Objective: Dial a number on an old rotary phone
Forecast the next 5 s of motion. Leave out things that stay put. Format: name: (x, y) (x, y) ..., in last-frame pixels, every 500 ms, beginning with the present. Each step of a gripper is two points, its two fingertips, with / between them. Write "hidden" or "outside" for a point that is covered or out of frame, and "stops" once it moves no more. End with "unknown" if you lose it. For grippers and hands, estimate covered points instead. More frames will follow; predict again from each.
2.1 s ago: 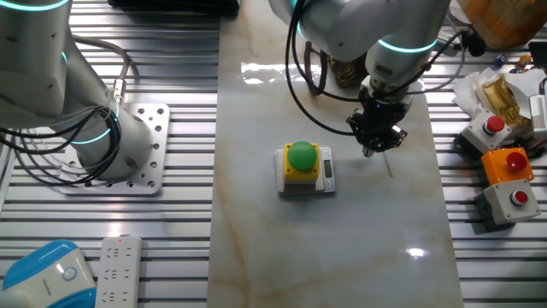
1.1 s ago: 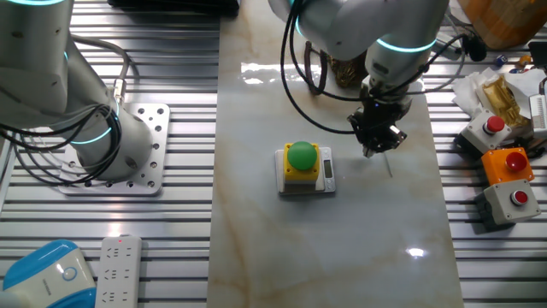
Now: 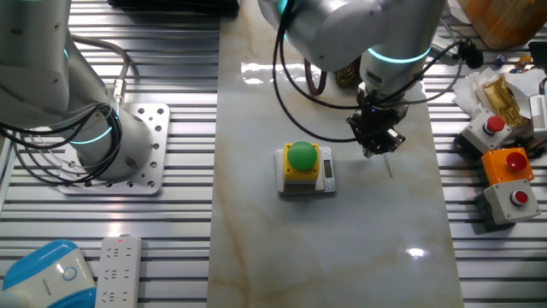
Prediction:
gripper: (370, 154)/(370, 154) (370, 154)/(370, 154) (374, 154)/(374, 154) (382, 149)/(382, 149) (387, 148)/(387, 148) (388, 148)/(388, 148) (383, 147)/(392, 150) stops

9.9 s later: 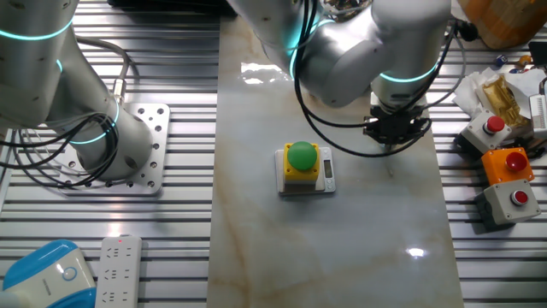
small clear-handled screwdriver: (384, 151) (384, 151) (384, 151) (384, 151) (384, 152) (369, 153) (368, 154) (367, 155) (366, 156) stops
gripper: (391, 146)/(391, 146) (391, 145)/(391, 145) (391, 144)/(391, 144) (390, 143)/(391, 143) (386, 144)/(398, 144) (376, 146)/(403, 145) (369, 142)/(400, 145) (367, 144)/(392, 151) (375, 140)/(392, 147) (382, 149)/(398, 156) (392, 156)/(396, 158)

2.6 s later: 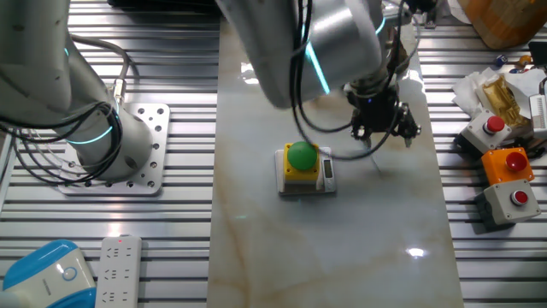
small clear-handled screwdriver: (369, 153) (368, 154) (367, 155) (365, 156) (364, 157) (363, 158) (361, 159) (360, 160) (359, 160) stops
gripper: (376, 146)/(403, 145) (369, 142)/(400, 145) (367, 144)/(392, 151) (375, 140)/(392, 147) (382, 149)/(398, 156) (392, 156)/(396, 158) (403, 167)/(406, 169) (415, 183)/(415, 183) (426, 194)/(426, 194) (433, 195)/(433, 195) (436, 191)/(436, 191)

